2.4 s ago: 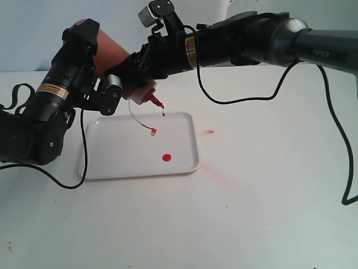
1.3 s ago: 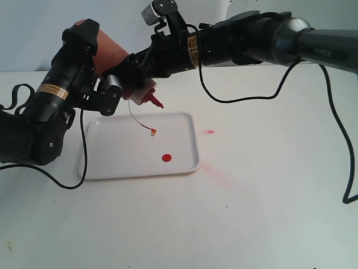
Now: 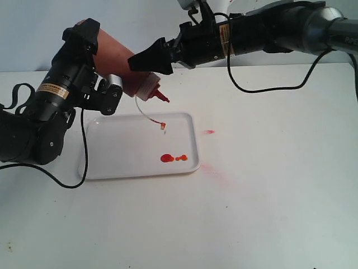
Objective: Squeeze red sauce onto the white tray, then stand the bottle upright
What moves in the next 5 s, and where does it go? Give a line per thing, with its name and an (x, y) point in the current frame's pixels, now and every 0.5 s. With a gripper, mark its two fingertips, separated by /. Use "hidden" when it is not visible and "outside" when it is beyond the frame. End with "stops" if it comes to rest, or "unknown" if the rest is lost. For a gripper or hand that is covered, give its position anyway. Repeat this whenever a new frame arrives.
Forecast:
red sauce squeeze bottle: (118, 62) (113, 61) (104, 66) (93, 82) (99, 100) (123, 121) (130, 152) (133, 186) (135, 212) (135, 202) (135, 196)
robot's left gripper: (96, 23)/(92, 50) (88, 24)/(85, 52) (70, 36)/(81, 67) (56, 83)/(85, 105) (77, 106)/(108, 123) (124, 126)/(148, 148) (158, 168)/(172, 200) (149, 201)/(154, 240) (151, 220)/(149, 265) (150, 213)/(151, 256) (149, 206)/(153, 247)
robot's right gripper: (129, 66)/(150, 58) (139, 53)/(160, 48) (175, 39)/(184, 44) (191, 39)/(191, 39) (199, 30)/(199, 30) (215, 79)/(215, 79) (219, 90)/(219, 90) (219, 107)/(219, 107) (217, 142)/(217, 142) (227, 167)/(227, 167) (207, 193)/(243, 152)

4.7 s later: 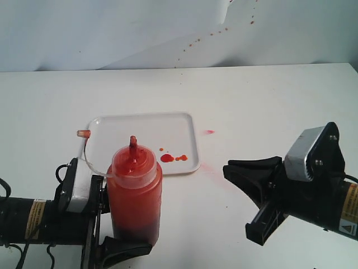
red sauce squeeze bottle: (135, 197) (135, 195) (134, 194) (134, 194) (133, 194) (130, 193) (126, 193) (128, 194) (139, 194) (146, 184) (148, 185)
robot's left gripper: (149, 206)/(152, 247) (149, 205)/(153, 245) (149, 204)/(153, 244) (149, 203)/(153, 244) (149, 203)/(153, 243) (149, 203)/(153, 243) (149, 203)/(153, 243) (149, 204)/(153, 244) (149, 194)/(155, 245) (144, 193)/(154, 238) (130, 172)/(143, 207)
robot's right gripper: (226, 168)/(228, 165) (185, 218)/(217, 162) (167, 223)/(203, 164) (141, 220)/(174, 167) (87, 241)/(118, 178) (96, 218)/(119, 180) (96, 218)/(119, 180) (99, 217)/(121, 180) (111, 206)/(136, 175) (123, 191)/(149, 167) (126, 191)/(153, 167)

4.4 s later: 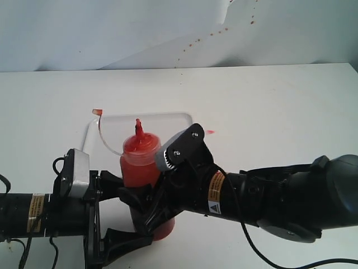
red sauce squeeze bottle: (145, 184) (147, 185) (149, 185) (151, 186) (149, 186) (146, 186) (145, 186) (146, 187) (145, 189) (143, 192) (142, 191)
robot's left gripper: (145, 192)/(154, 239) (133, 175)/(146, 216) (123, 175)/(125, 179) (76, 147)/(76, 148) (76, 121)/(76, 121) (77, 121)/(77, 121) (74, 119)/(74, 119) stops
robot's right gripper: (120, 190)/(147, 166) (126, 190)/(153, 167) (126, 192)/(152, 168) (126, 192)/(152, 168) (122, 188)/(148, 164) (122, 196)/(145, 166) (121, 197)/(145, 167) (120, 195)/(146, 170) (120, 199)/(144, 170) (118, 203)/(142, 174) (112, 190)/(137, 162)

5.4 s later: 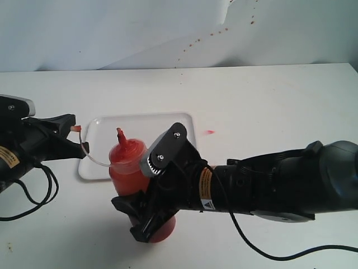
red sauce squeeze bottle: (139, 189) (134, 195) (131, 196) (129, 196) (129, 195) (130, 200) (130, 204) stops
robot's left gripper: (75, 119)/(75, 119) (99, 124)/(99, 124) (105, 126)/(105, 126) (108, 126)/(108, 126) (114, 129)/(114, 129) (114, 129)/(114, 129) (114, 129)/(114, 129) (114, 129)/(114, 129) (114, 129)/(114, 129) (114, 129)/(114, 129) (101, 128)/(101, 128)
robot's right gripper: (114, 201)/(138, 171) (105, 211)/(128, 181) (106, 209)/(128, 177) (105, 209)/(127, 177) (102, 204)/(129, 170) (108, 206)/(134, 171) (110, 219)/(136, 181) (107, 227)/(140, 177) (112, 222)/(146, 171) (144, 230)/(174, 179) (221, 169)/(221, 169)

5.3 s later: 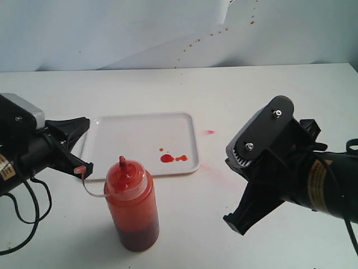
robot's left gripper: (88, 122)/(88, 122) (44, 107)/(44, 107) outside outside outside outside outside outside outside outside outside
robot's right gripper: (229, 160)/(229, 160) (240, 157)/(240, 157) (241, 143)/(241, 143) (299, 74)/(299, 74) (324, 63)/(324, 63) stops

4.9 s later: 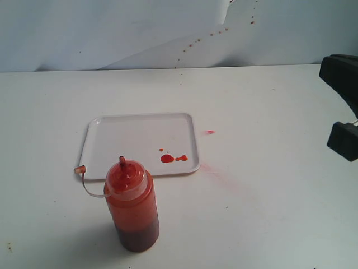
robot's right gripper: (324, 63)/(324, 63) (324, 63)/(324, 63) (335, 56)/(335, 56) outside outside outside outside outside outside outside outside

